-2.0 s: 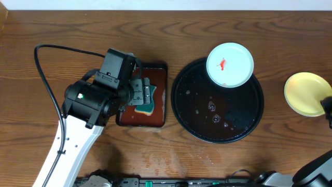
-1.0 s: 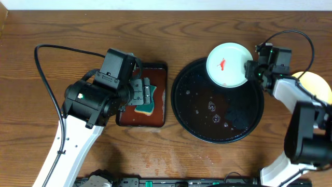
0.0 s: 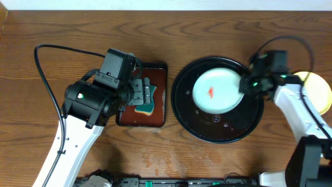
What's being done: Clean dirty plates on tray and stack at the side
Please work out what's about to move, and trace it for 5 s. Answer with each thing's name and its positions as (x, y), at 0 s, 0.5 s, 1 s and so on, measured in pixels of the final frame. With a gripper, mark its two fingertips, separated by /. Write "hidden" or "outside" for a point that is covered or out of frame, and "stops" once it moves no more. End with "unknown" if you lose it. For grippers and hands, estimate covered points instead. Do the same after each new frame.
light blue plate: (218, 90) (212, 98) (209, 101) stops
green and yellow sponge: (146, 100) (146, 100) (146, 100) (146, 100) (145, 101) (145, 102) (146, 103) (160, 93) (194, 92) (208, 97) (203, 99)
robot's left gripper: (119, 90)/(145, 89) (120, 89)/(145, 88) (126, 94)/(149, 93) (142, 103)/(149, 103) (137, 102)/(150, 103) (145, 100)/(146, 100) (143, 102)/(144, 102) (146, 98)/(147, 98) (198, 80)/(199, 80) (212, 99)/(213, 99) (189, 97)/(190, 98)
robot's right gripper: (238, 88)/(238, 88) (230, 97)/(232, 97) (235, 90)/(241, 90) (233, 95)/(240, 94) (233, 96)/(240, 95) (234, 95)/(241, 95) (236, 99)/(242, 100) (232, 97)/(238, 98) (229, 98)/(229, 98) stops

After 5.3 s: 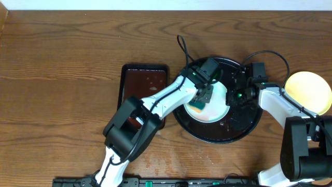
green and yellow sponge: (201, 100) (214, 104) (195, 99) (190, 98) (205, 101) (203, 102) (200, 102) (199, 99) (204, 95) (210, 102) (197, 94)
robot's left gripper: (199, 94)/(200, 94) (218, 102)/(219, 102) (185, 97)/(186, 98) (178, 91)/(179, 91) (182, 93)/(188, 95) (199, 96)/(212, 99) (200, 103)/(201, 103) (183, 89)/(184, 89) (202, 92)/(203, 93) (213, 106)/(214, 107) (186, 88)/(187, 89)

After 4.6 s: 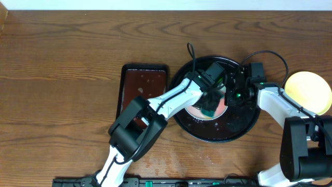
light blue plate: (205, 98) (204, 97) (204, 97) (204, 97) (205, 98) (206, 99) (207, 97) (208, 90) stops
green and yellow sponge: (211, 104) (194, 92) (200, 89) (202, 88) (180, 93) (158, 98) (140, 102) stops
robot's left gripper: (208, 105)/(209, 106) (186, 88)/(187, 88) (195, 79)/(196, 80) (201, 80)/(202, 81) (186, 87)/(187, 88) (153, 88)/(154, 89) (133, 97)/(144, 96) (126, 96)/(147, 94) stops
robot's right gripper: (226, 99)/(226, 99) (226, 99)/(226, 99) (226, 99)/(226, 99) (226, 99)/(226, 99) (226, 99)/(226, 99) (224, 99)/(224, 99) (231, 89)/(231, 89) (230, 84)/(230, 84) (224, 86)/(224, 86) stops

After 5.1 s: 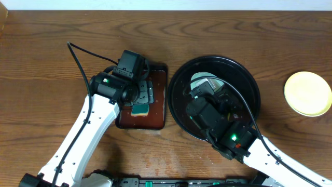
light blue plate: (206, 91) (206, 91) (211, 93) (245, 84) (273, 83) (291, 88) (308, 93) stops
robot's right gripper: (224, 87)/(224, 87) (225, 87)/(225, 87) (224, 89)/(224, 89) (260, 88)/(260, 88) (328, 109)/(328, 109) (319, 91)/(325, 102) (223, 79)/(243, 76) (207, 98)/(230, 82) (234, 112)/(264, 104) (230, 111)/(258, 104) (230, 111)/(258, 104)

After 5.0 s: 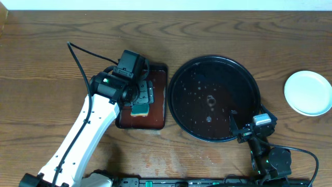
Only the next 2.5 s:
robot's left gripper: (124, 96)/(147, 94) (121, 95)/(145, 92) (90, 92)/(112, 85) (87, 110)/(107, 104) stops

